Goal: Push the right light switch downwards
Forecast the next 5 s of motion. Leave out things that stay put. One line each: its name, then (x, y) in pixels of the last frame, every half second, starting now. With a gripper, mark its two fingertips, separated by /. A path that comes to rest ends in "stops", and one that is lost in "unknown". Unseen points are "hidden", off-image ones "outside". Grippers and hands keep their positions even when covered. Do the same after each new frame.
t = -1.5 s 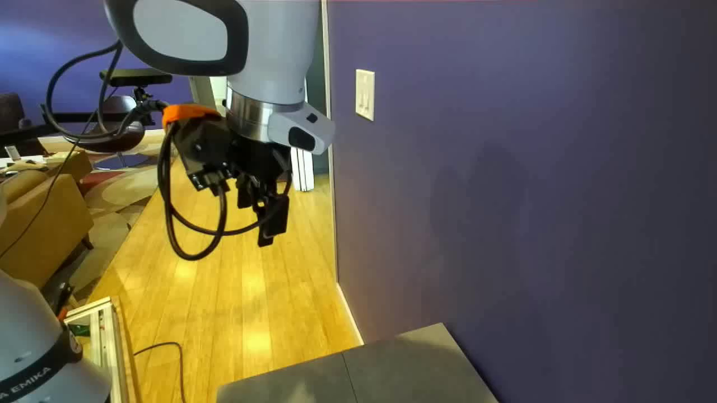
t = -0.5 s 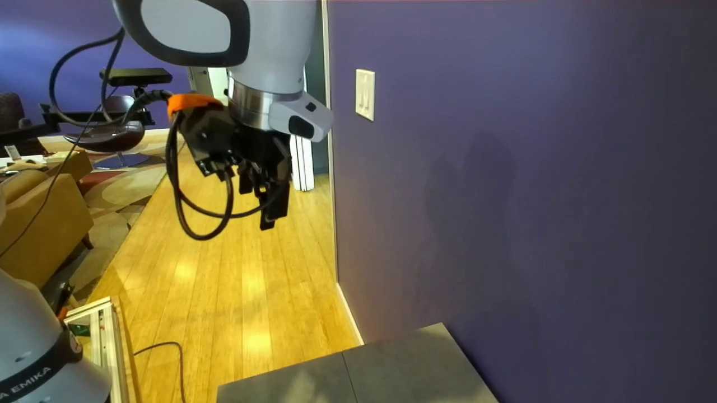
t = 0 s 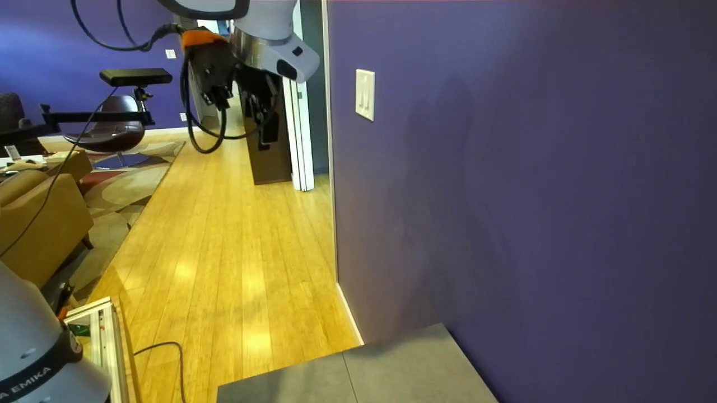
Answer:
gripper: (264, 150)/(252, 120) (299, 128)/(296, 97) (309, 119)/(303, 88) (309, 115)/(304, 84) (326, 99)/(326, 72) (346, 85)/(346, 74) (355, 84)/(355, 84) (358, 89)/(358, 89) (361, 88)/(361, 88) stops

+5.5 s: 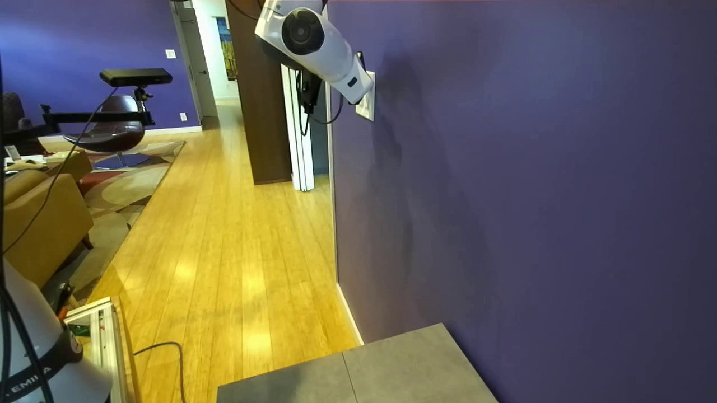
gripper: (365, 88)/(365, 88) (365, 90)/(365, 89) (365, 93)/(365, 93) (364, 97)/(364, 97) (364, 99)/(364, 99) (365, 95)/(365, 94) (337, 97)/(338, 91) (313, 110)/(312, 91) (312, 88)/(309, 74) (318, 46)/(306, 38) (320, 44)/(307, 37)

